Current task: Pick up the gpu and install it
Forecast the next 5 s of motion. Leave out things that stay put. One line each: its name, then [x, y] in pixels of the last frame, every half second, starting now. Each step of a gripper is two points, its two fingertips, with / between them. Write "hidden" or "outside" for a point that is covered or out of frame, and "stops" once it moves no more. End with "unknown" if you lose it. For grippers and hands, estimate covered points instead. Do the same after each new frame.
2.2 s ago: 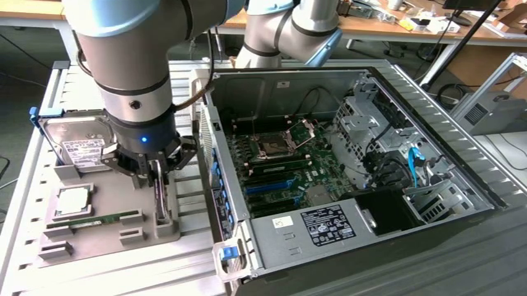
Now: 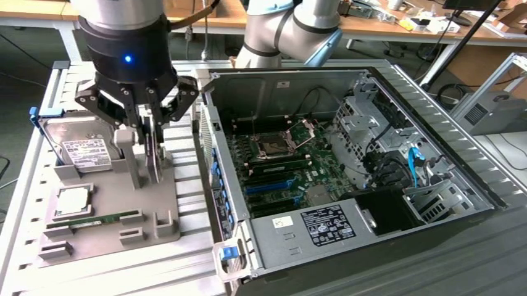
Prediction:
graphics card with black cooler: [153, 149] [151, 137] [149, 125] [147, 113] [147, 109] [147, 104] [149, 100] [169, 99] [190, 97] [209, 96] [227, 95]
gripper: [157, 137]/[144, 138] [155, 125]/[141, 126] [154, 112]/[139, 113] [152, 100]/[136, 101] [150, 89]/[134, 90] [150, 87]/[134, 88] [156, 87]/[139, 87] [175, 86]/[159, 87] [195, 85]/[180, 86] [213, 84]/[199, 85] [232, 84]/[218, 84]

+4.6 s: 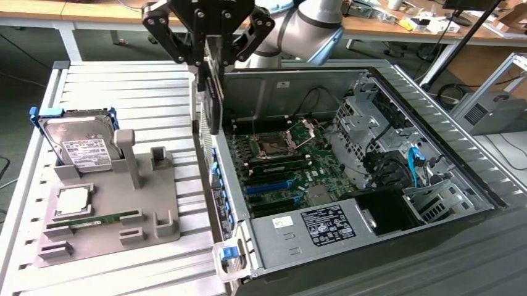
graphics card with black cooler: [212, 95] [231, 94] [249, 93] [267, 92] [286, 91] [299, 90] [313, 89] [326, 88] [336, 87] [337, 88] [335, 92]
gripper: [217, 84]/[202, 85] [235, 84]/[222, 84] [252, 83]/[239, 83] [269, 82]/[257, 83] [287, 82]/[275, 82] [302, 82]/[291, 82] [317, 81]/[306, 82] [331, 81]/[320, 82] [343, 81]/[333, 81] [344, 81]/[334, 82] [342, 86]/[332, 87]

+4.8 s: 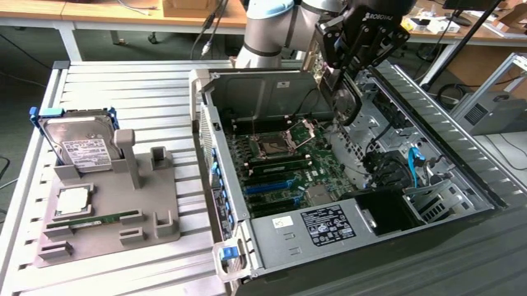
graphics card with black cooler: [337, 90] [333, 95] [331, 99] [331, 99] [330, 100] [330, 100] [329, 100] [328, 100] stops
gripper: [343, 84]/[333, 85] [340, 90]/[330, 91] [337, 97]/[327, 97] [337, 97]/[327, 98] stops

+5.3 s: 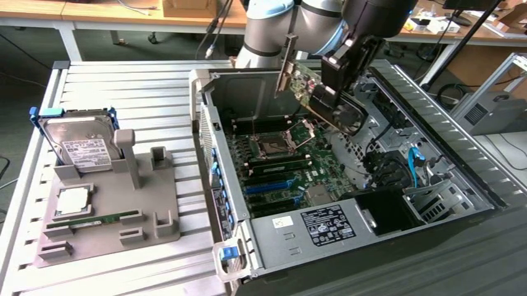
graphics card with black cooler: [324, 100] [323, 101] [322, 101] [322, 101] [321, 102] [321, 103] [320, 104] [320, 105] [319, 106] stops

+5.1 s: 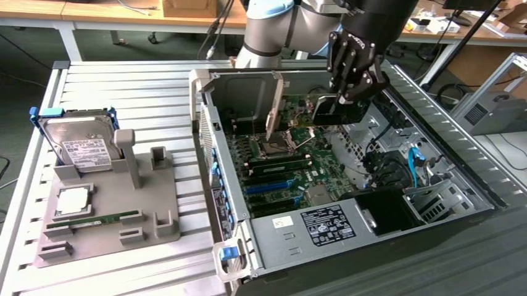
graphics card with black cooler: [318, 110] [318, 110] [317, 109] [317, 109] [317, 109] [315, 112] [313, 116] [312, 117] [310, 121] [308, 125] [307, 127]
gripper: [331, 103]/[335, 110] [330, 103]/[335, 110] [330, 103]/[335, 110] [329, 101]/[334, 108] [329, 101]/[334, 109] [326, 106]/[331, 113] [325, 108]/[329, 115] [324, 109]/[329, 116] [322, 114]/[326, 122] [320, 117]/[324, 125] [317, 120]/[321, 128]

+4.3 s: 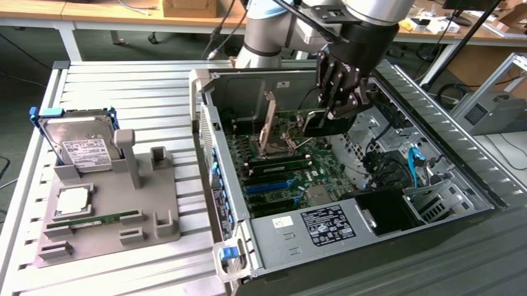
graphics card with black cooler: [309, 124] [307, 126] [306, 128] [305, 130] [303, 132] [302, 135] [301, 137] [299, 140] [298, 143] [295, 144] [293, 146]
gripper: [320, 116]/[324, 124] [318, 119]/[322, 127] [316, 121]/[320, 129] [316, 121]/[320, 129] [314, 124]/[318, 132] [312, 128]/[316, 136] [310, 132]/[314, 139] [309, 135]/[312, 143] [309, 136]/[312, 144] [309, 138]/[312, 146] [306, 140]/[310, 148]

